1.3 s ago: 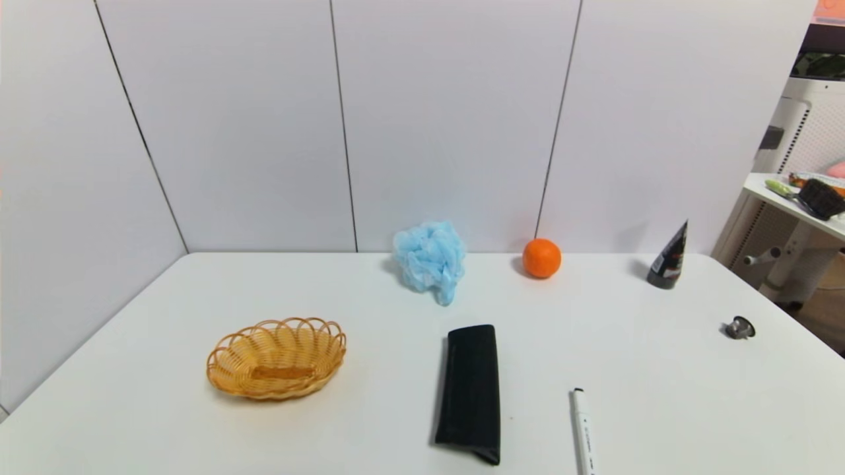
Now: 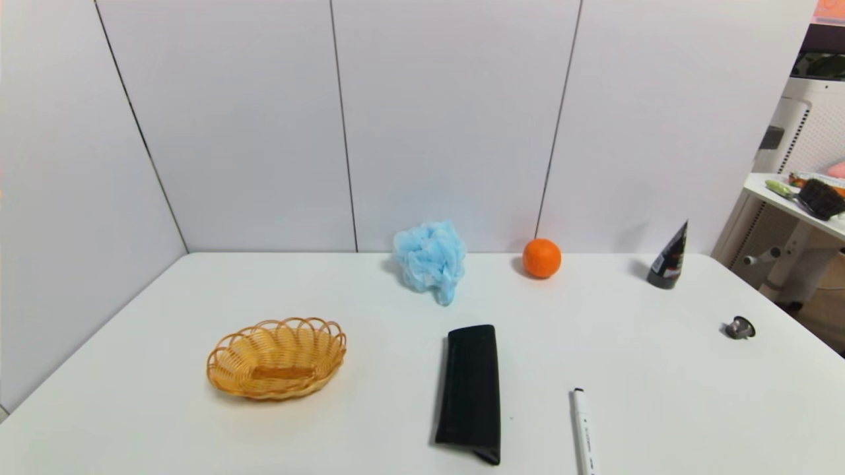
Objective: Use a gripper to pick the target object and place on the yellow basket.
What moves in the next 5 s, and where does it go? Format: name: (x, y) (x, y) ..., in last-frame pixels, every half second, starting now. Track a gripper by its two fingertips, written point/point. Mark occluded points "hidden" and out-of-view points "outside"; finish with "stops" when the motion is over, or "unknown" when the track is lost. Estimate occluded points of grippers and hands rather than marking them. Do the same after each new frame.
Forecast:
blue bath pouf: (430, 259) (430, 259) (430, 259) (430, 259) (430, 259) (430, 259) (429, 260) (426, 260) (409, 248) (356, 243) (263, 280)
robot's left gripper: outside outside/(72, 207) (265, 98)/(325, 131) (365, 179)/(419, 197) (384, 212)/(435, 222) (402, 215)/(449, 221) (405, 233)/(450, 240) (405, 246)/(427, 250) (405, 229)/(409, 230) (349, 212)/(354, 212) (238, 250)/(244, 251)

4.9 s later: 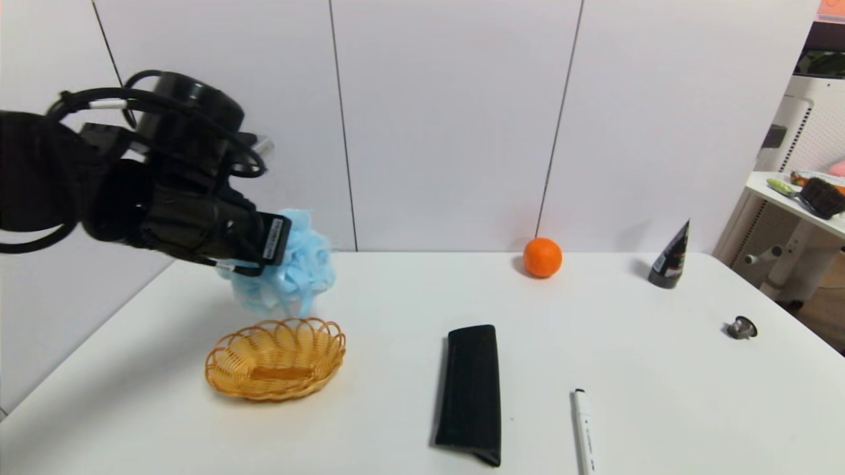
blue bath pouf: (279, 263) (236, 316) (260, 329) (270, 338) stops
robot's left gripper: (263, 237)/(269, 238) (213, 288)/(220, 289) (247, 294)/(253, 295) (233, 312)/(276, 322) (184, 313)/(250, 326) (132, 298)/(214, 314) outside/(67, 428) (19, 447)/outside outside outside outside

